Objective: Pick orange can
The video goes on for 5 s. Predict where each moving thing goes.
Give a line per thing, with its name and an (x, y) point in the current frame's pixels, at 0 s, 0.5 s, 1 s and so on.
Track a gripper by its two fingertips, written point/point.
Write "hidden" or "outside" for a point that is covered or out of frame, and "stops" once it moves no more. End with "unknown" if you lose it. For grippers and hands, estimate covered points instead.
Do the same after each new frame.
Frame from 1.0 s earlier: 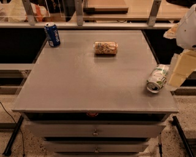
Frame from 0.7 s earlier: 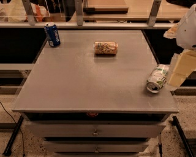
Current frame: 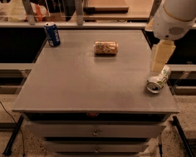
orange can: (106, 48) (106, 48) (106, 48) (106, 48) (106, 48) (106, 48) (106, 48) (106, 48) (106, 48) (106, 47) (107, 44)
robot gripper: (154, 75)/(146, 29) (141, 69)/(131, 29) (132, 67)/(123, 30) (126, 63)/(119, 28) (120, 60)/(115, 28) (114, 57)/(112, 28) (111, 57)/(109, 30) (108, 58)/(108, 35) (105, 55)/(106, 42) (105, 54)/(106, 43) (106, 50)/(107, 40)

